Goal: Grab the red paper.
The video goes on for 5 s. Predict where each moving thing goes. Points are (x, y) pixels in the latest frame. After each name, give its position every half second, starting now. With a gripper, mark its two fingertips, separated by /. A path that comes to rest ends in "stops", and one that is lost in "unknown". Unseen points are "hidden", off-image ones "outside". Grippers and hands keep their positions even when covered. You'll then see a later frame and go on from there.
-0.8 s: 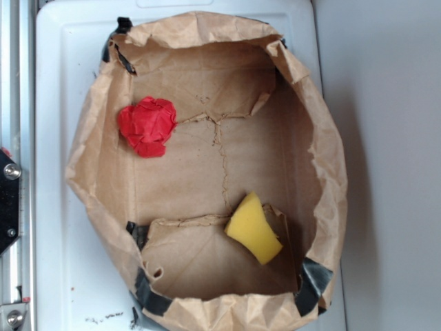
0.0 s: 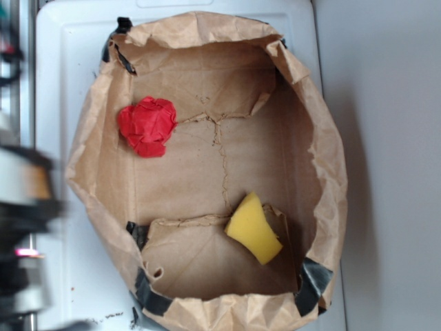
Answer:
black robot gripper: outside outside outside (193, 210)/(196, 103) (194, 210)/(196, 102) (175, 191)/(178, 94) (166, 173)/(170, 84) (156, 167)/(161, 82) (147, 170)/(150, 84) (148, 173)/(151, 89) (154, 168)/(155, 90)

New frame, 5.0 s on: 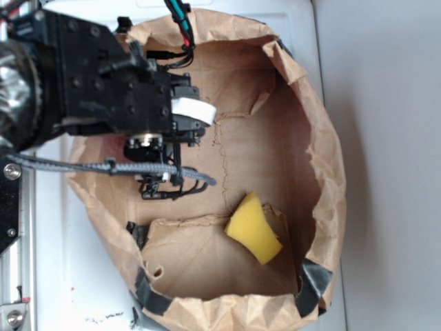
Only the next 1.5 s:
black robot gripper: (154, 168)/(155, 90) (153, 152)/(154, 103) (154, 151)/(156, 110) (158, 158)/(160, 114)

